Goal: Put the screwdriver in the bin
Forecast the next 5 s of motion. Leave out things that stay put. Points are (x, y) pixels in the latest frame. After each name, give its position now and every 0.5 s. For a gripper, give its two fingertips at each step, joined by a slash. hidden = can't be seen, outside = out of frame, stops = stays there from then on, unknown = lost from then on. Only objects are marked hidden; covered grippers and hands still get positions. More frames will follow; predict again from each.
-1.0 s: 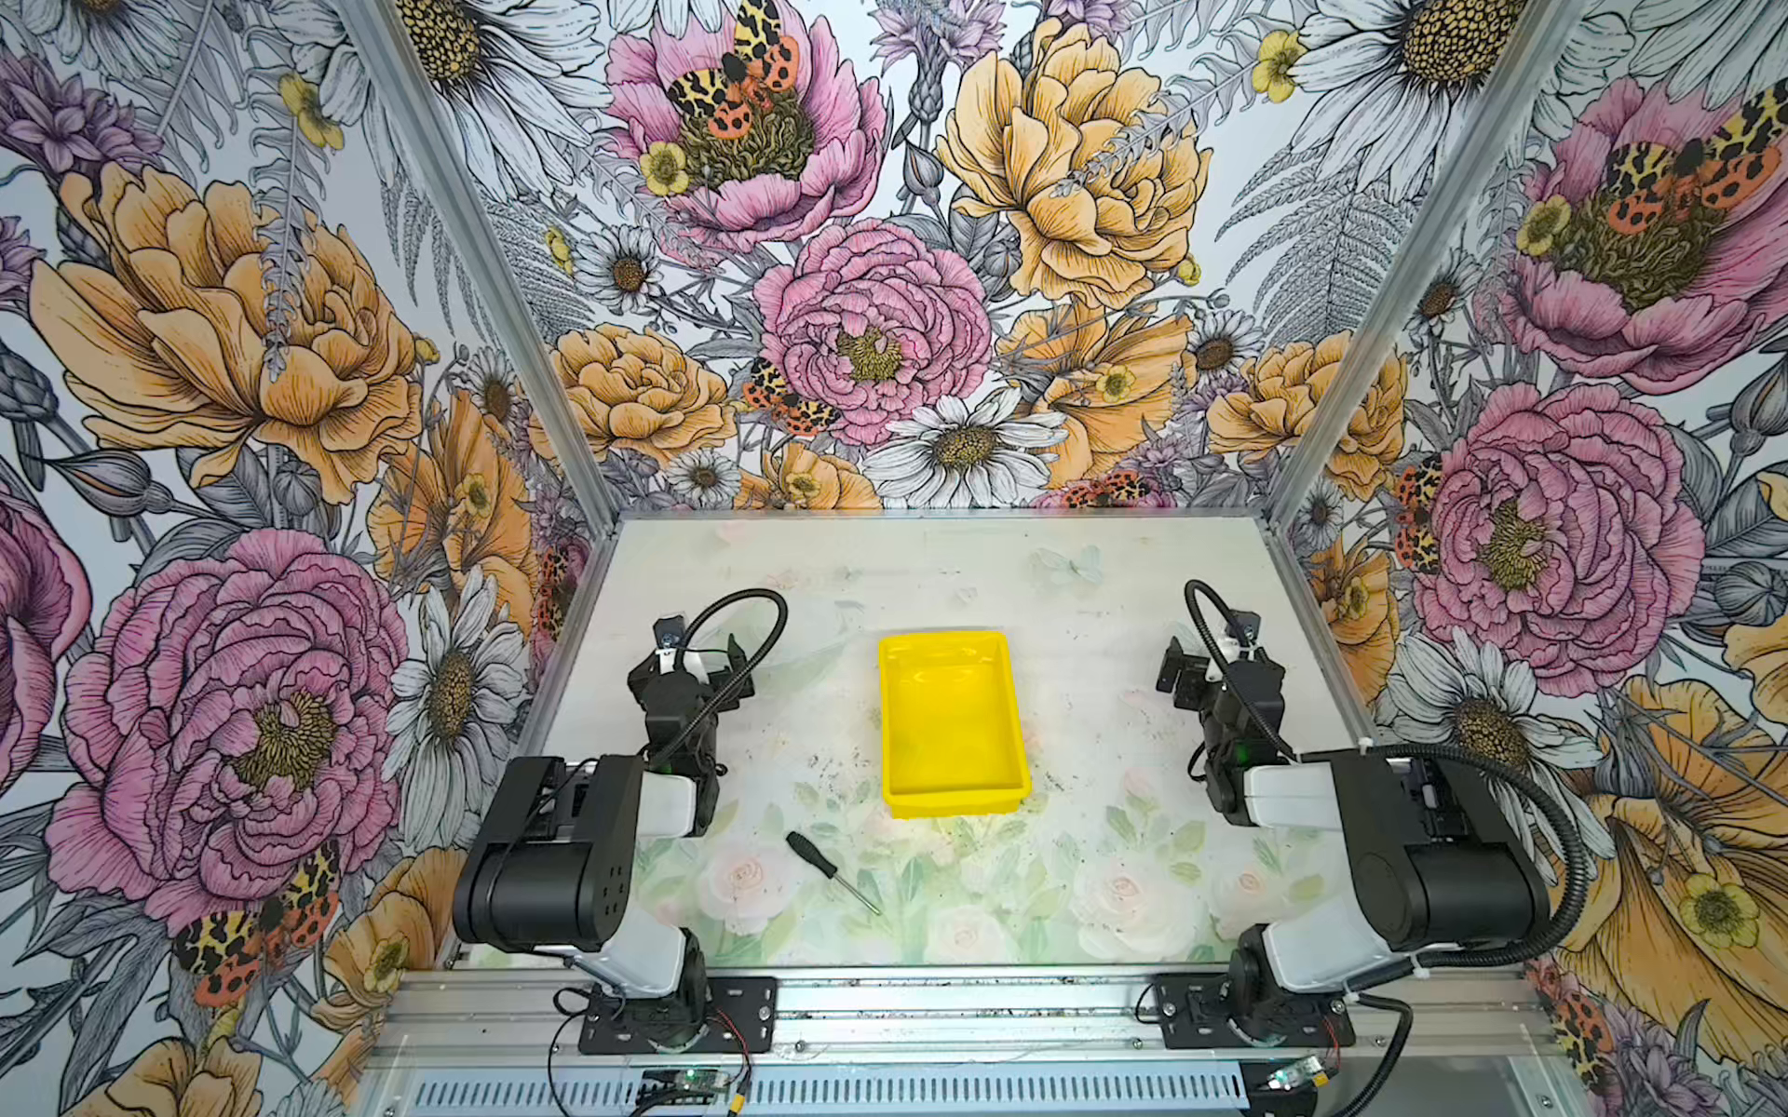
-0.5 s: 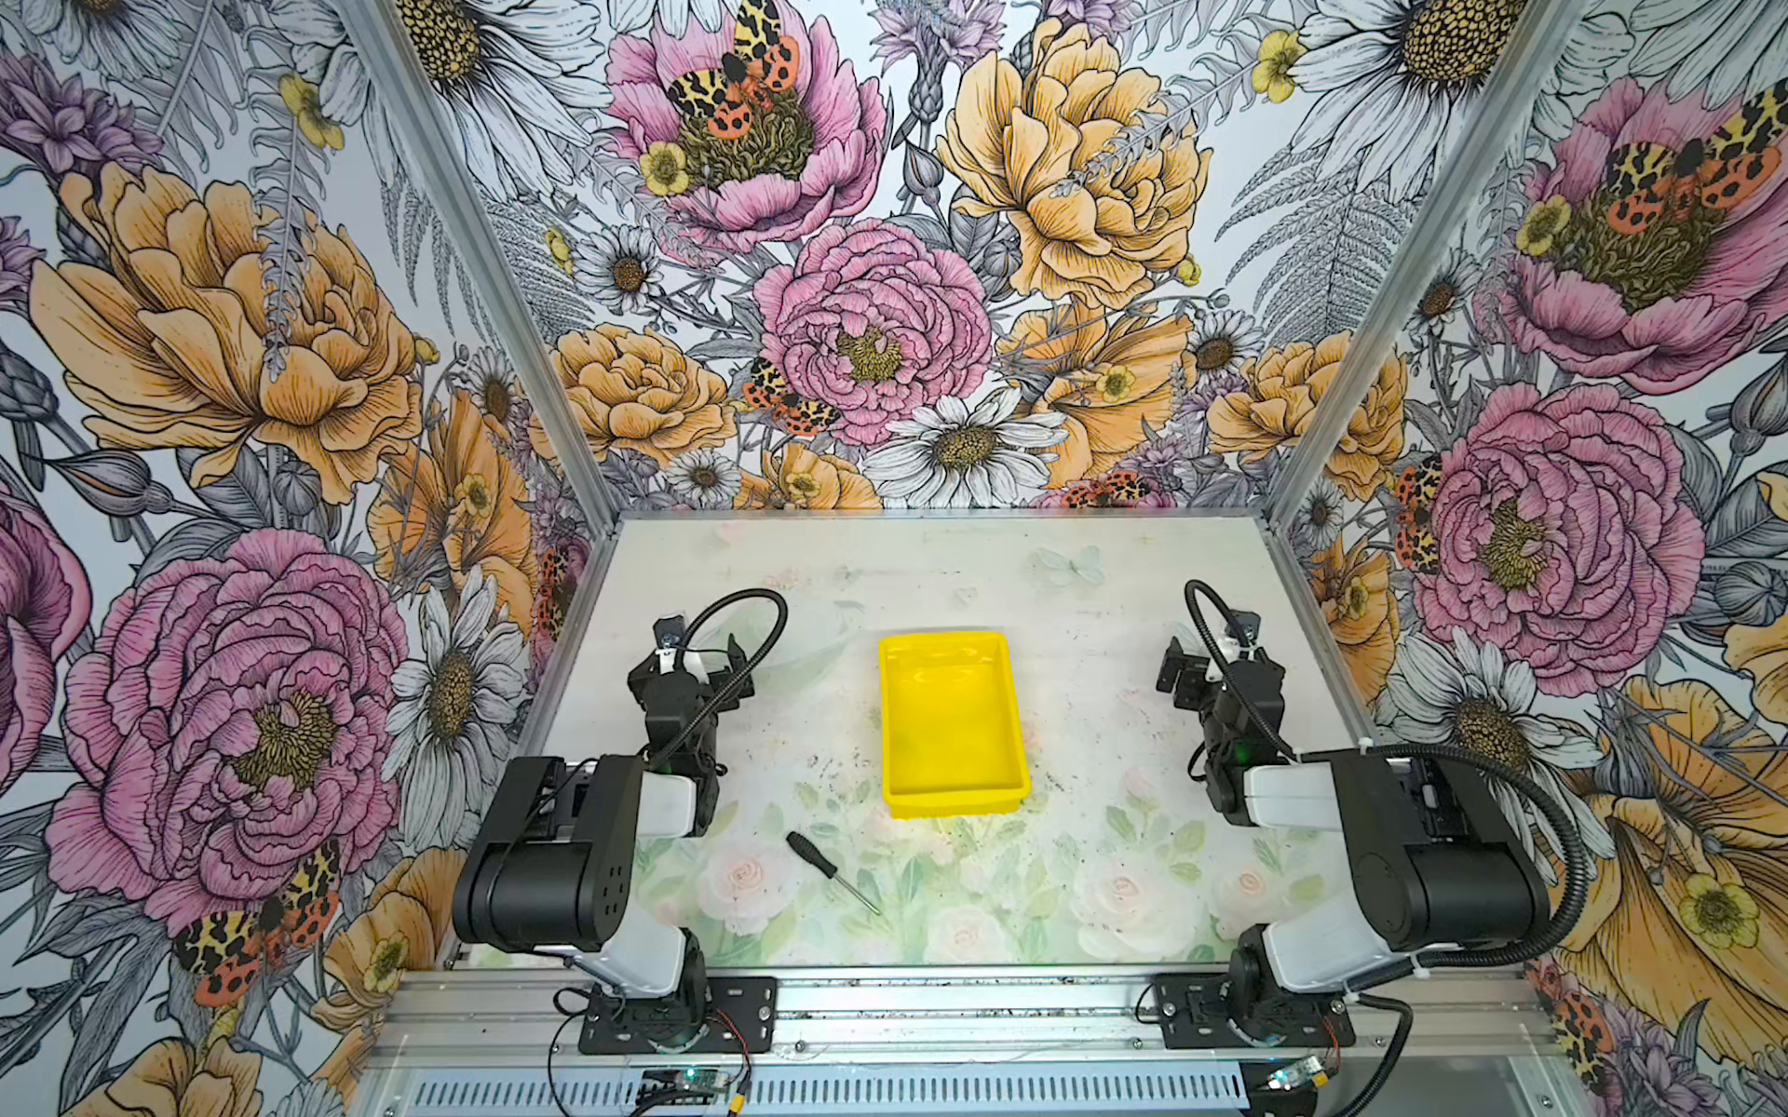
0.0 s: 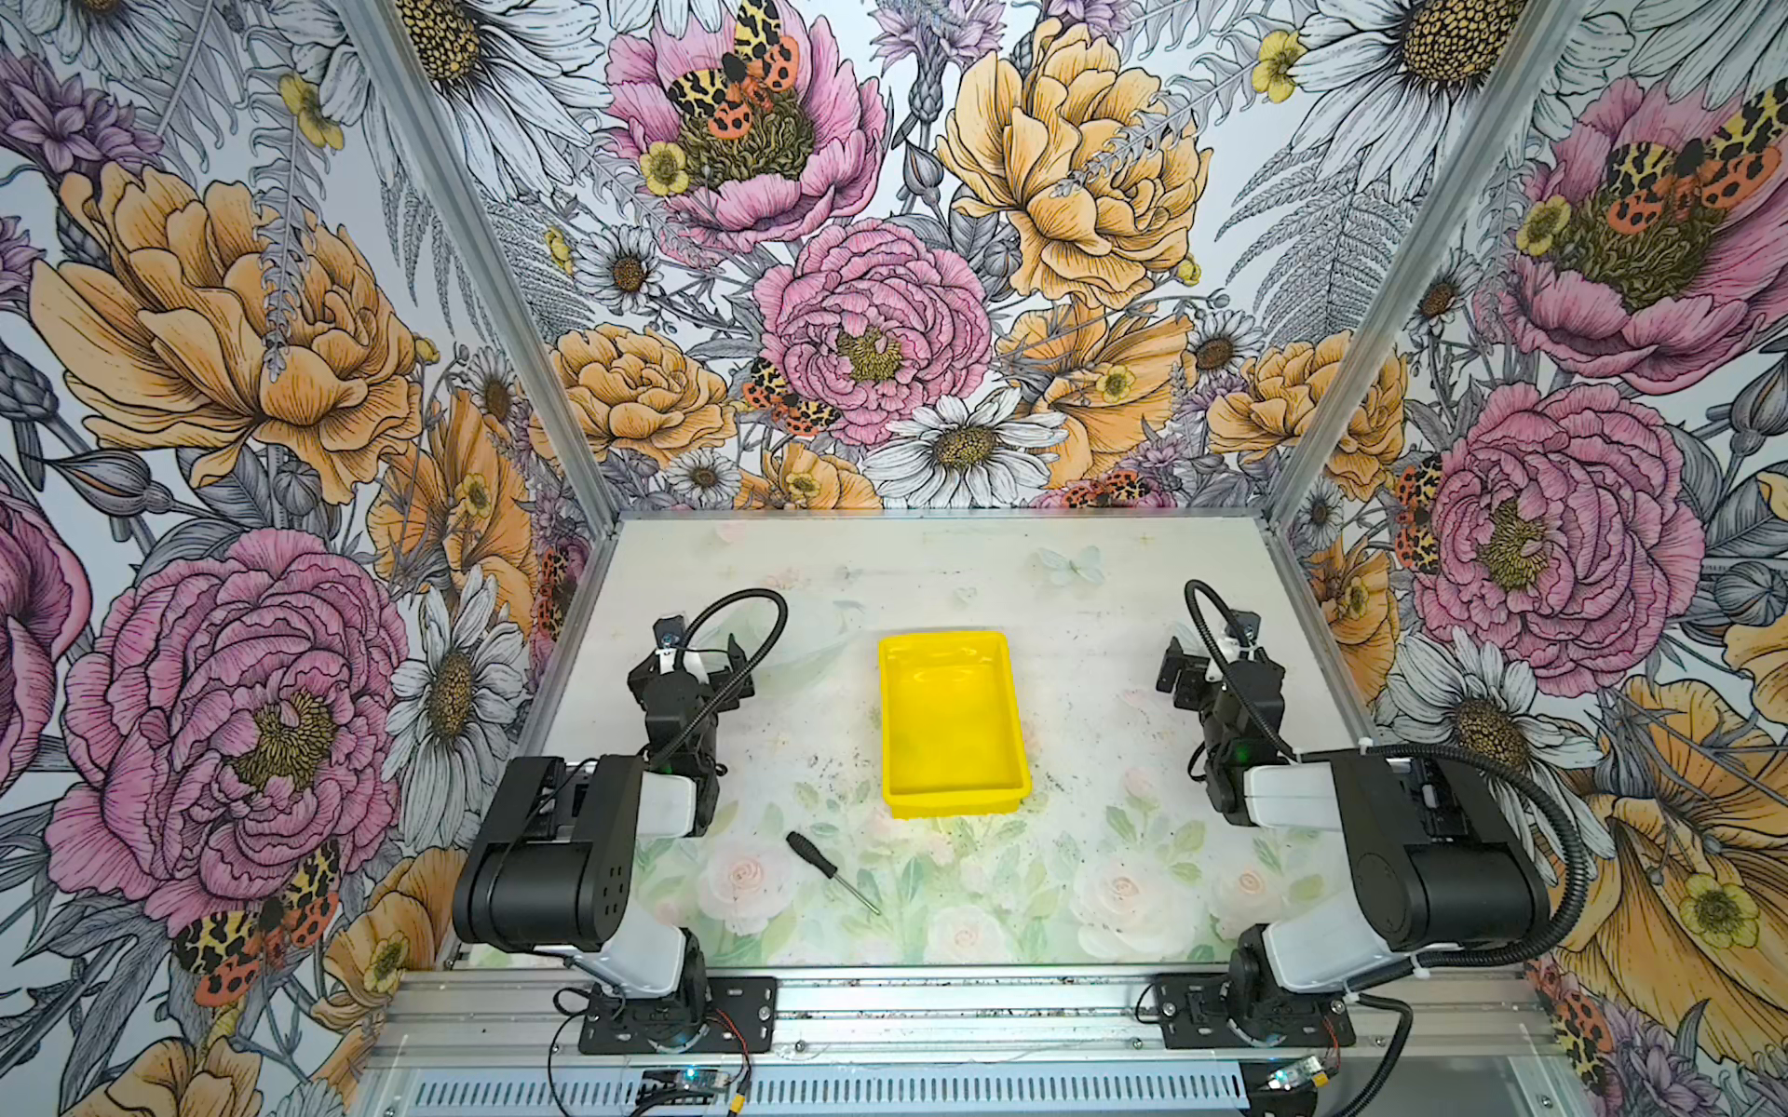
left gripper: (648, 659)/(735, 639) (648, 659)/(735, 639) (648, 659)/(735, 639) (648, 659)/(735, 639) (644, 641)/(730, 619) (654, 665)/(743, 645) (743, 776)/(821, 757) (765, 841)/(832, 815) (791, 860)/(844, 832) (813, 857)/(838, 846) (805, 851)/(830, 840)
right gripper: (1165, 653)/(1238, 648) (1165, 653)/(1238, 648) (1165, 653)/(1238, 648) (1165, 653)/(1238, 648) (1152, 638)/(1224, 632) (1098, 614)/(1171, 609) (1011, 681)/(1078, 656) (1000, 709)/(1064, 679) (1025, 726)/(1090, 698) (1042, 732)/(1112, 709) (1040, 732)/(1110, 709)

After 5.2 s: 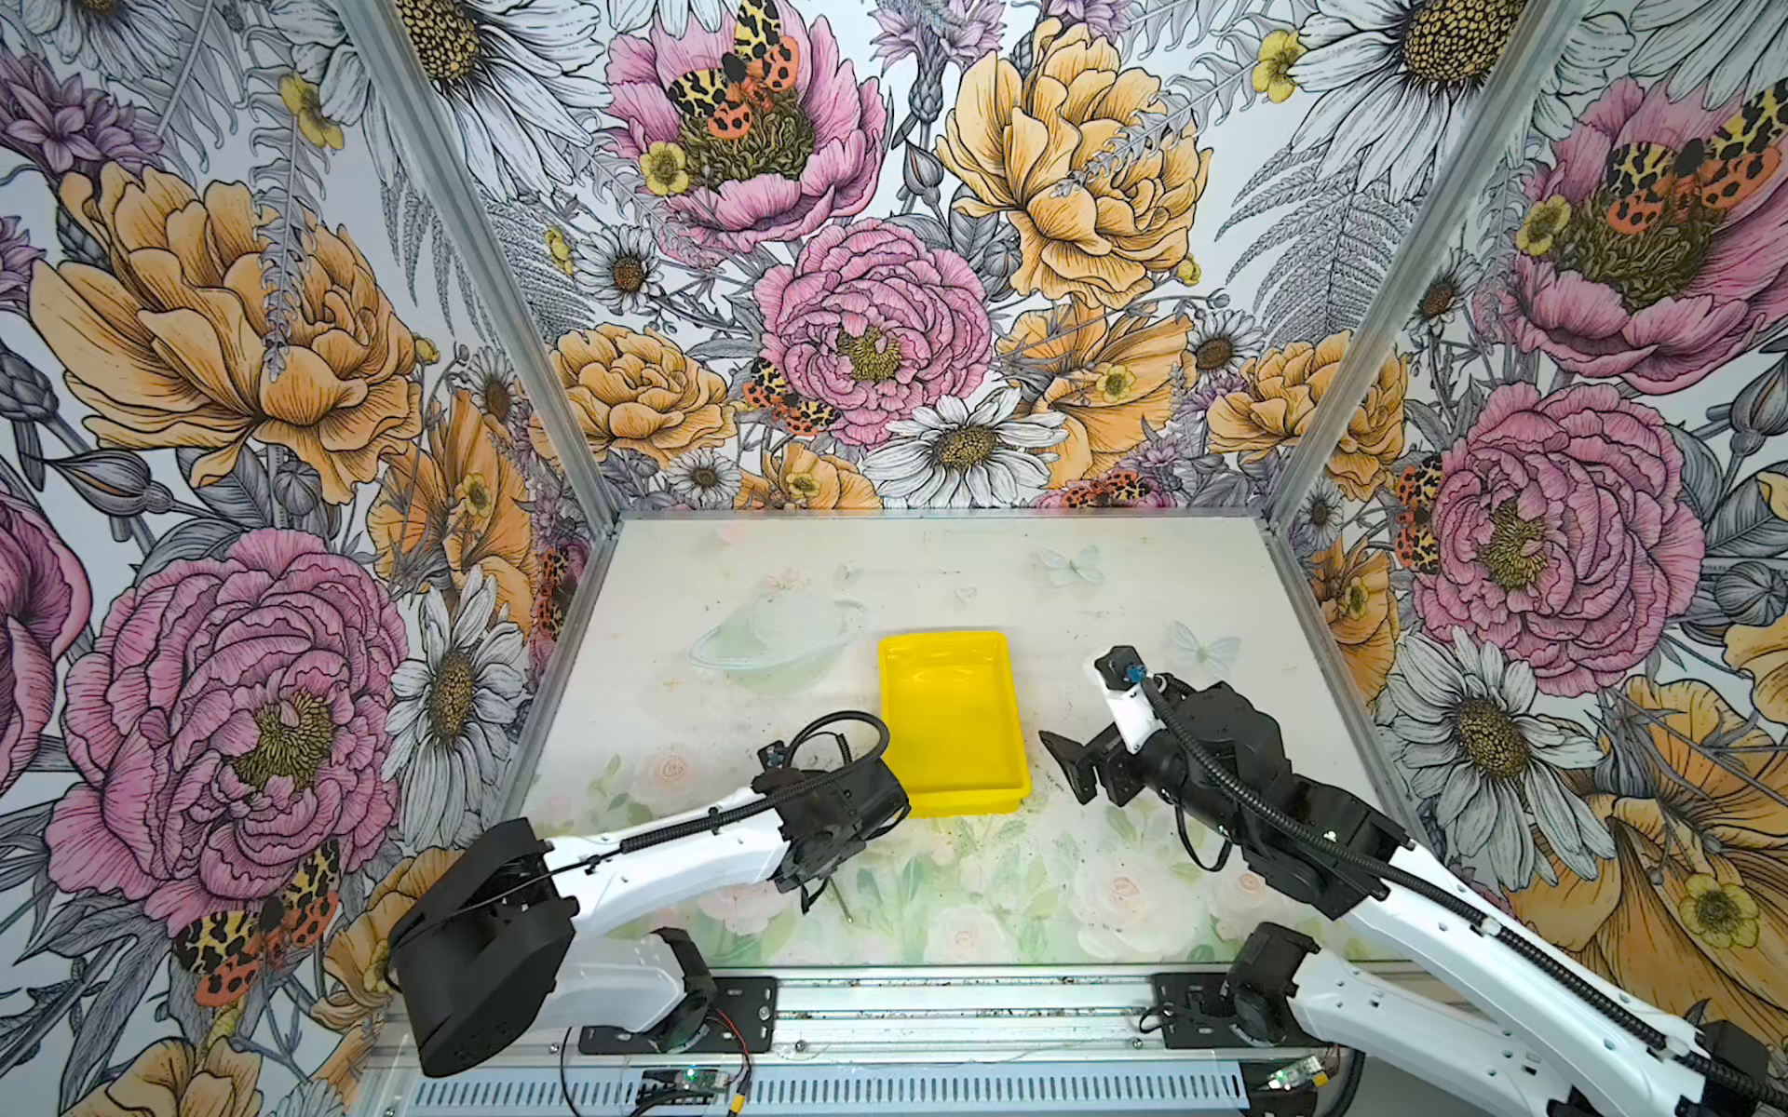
black-handled screwdriver: (821, 866) (891, 762) (939, 724) (950, 729) stops
left gripper: (802, 849)/(827, 838) (874, 745)/(900, 735) (924, 705)/(949, 701) (939, 709)/(964, 707) (938, 719)/(971, 717) (911, 714)/(975, 709) (817, 707)/(891, 695) (700, 703)/(781, 686) (644, 703)/(733, 679) (627, 699)/(716, 675) (636, 669)/(722, 647)
right gripper: (1039, 732)/(1109, 709) (1070, 702)/(1143, 694) (1080, 699)/(1153, 696) (1087, 702)/(1159, 702) (1088, 707)/(1160, 707) (1099, 704)/(1171, 705) (1129, 694)/(1201, 698) (1156, 693)/(1228, 693) (1175, 686)/(1247, 682) (1169, 660)/(1242, 655) (1162, 653)/(1235, 648)

